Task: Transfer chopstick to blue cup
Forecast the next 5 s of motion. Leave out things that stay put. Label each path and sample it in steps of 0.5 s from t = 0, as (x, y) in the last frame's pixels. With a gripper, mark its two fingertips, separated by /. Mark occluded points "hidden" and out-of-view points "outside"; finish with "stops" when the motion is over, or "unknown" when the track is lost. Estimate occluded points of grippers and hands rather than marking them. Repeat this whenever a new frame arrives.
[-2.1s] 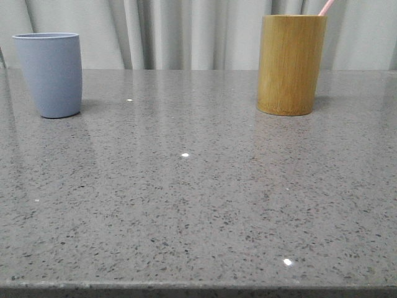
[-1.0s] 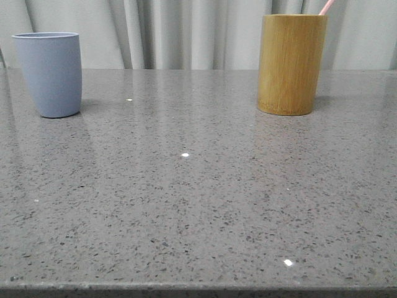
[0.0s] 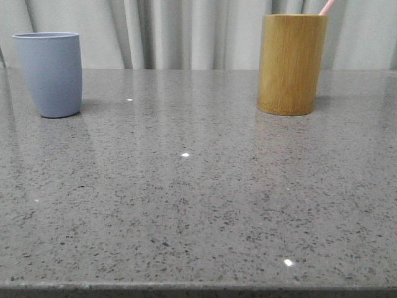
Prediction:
blue plastic cup: (52, 74) (52, 74) (52, 74) (52, 74) (56, 70) (67, 60) (77, 50) (111, 57) (151, 69) (191, 81) (192, 82)
left black gripper: outside outside outside outside outside outside (40, 21)/(50, 19) (75, 29)/(84, 27) (118, 39)/(128, 37) (162, 49)/(171, 48) (145, 52)/(195, 48)

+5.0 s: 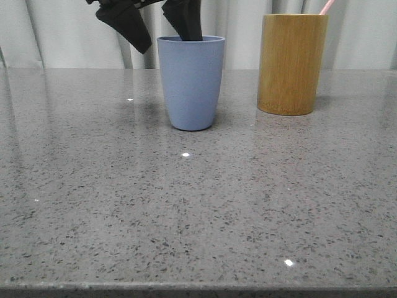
pink chopstick: (308, 37) (308, 37) (308, 37) (308, 37) (308, 37) (308, 37) (308, 37) (308, 37) (309, 33) (310, 25) (310, 6)
left black gripper: (145, 52)/(195, 48) (72, 30)/(115, 29) (0, 7)/(35, 9) outside outside outside outside outside outside outside outside

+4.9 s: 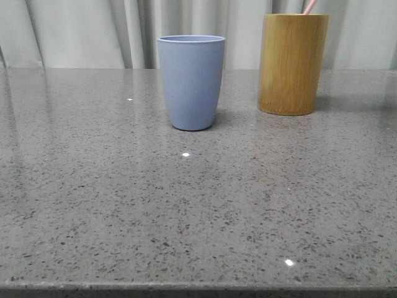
pink chopstick: (310, 6) hidden (201, 14) (215, 39) (214, 43) (213, 47) stops

